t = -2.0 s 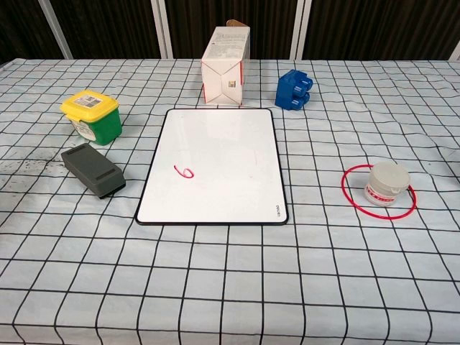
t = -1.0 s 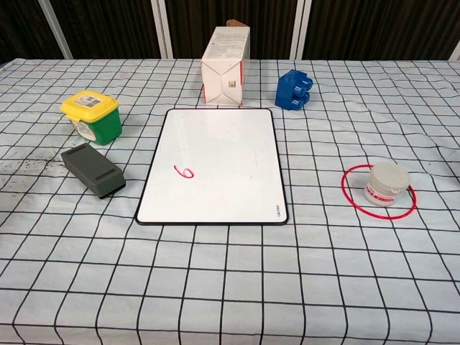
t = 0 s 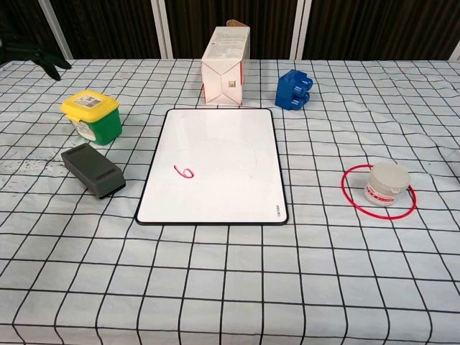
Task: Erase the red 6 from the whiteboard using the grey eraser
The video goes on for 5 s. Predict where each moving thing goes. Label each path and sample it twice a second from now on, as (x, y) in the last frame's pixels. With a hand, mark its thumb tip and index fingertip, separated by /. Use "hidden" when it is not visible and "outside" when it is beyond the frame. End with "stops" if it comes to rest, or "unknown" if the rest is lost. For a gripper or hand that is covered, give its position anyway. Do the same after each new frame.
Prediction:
grey eraser: (93, 170) (93, 170) (93, 170) (93, 170) (90, 173) (91, 173) (90, 173) (90, 171) (106, 150) (161, 105) (184, 132)
five-fingered robot hand: (0, 119)/(58, 79) (53, 156)/(97, 116) (66, 175)/(104, 141) (65, 179)/(98, 149) (70, 180)/(102, 152) (75, 183)/(101, 157) (72, 180)/(96, 155) (75, 180)/(96, 156) (92, 160)/(113, 134) (147, 116)/(161, 90) (170, 141)/(184, 118)

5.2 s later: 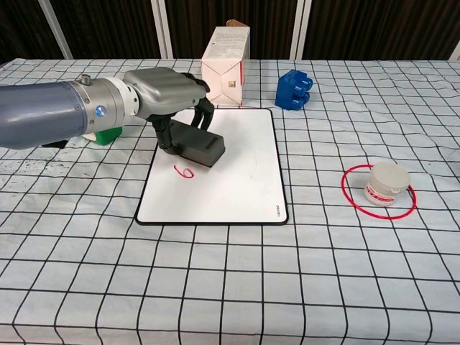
grey eraser: (193, 143) (190, 155) (185, 169) (185, 168) (187, 154) (189, 137) (147, 126) (52, 144) (26, 162) (39, 165) (47, 168)
five-fingered robot hand: (180, 151)/(193, 129) (177, 163)/(190, 140) (170, 178)/(187, 154) (171, 178)/(189, 153) (174, 165)/(188, 140) (176, 149)/(188, 124) (135, 139)/(149, 109) (35, 160)/(54, 126) (11, 176)/(29, 144) (27, 178)/(42, 148) (29, 187)/(57, 148)

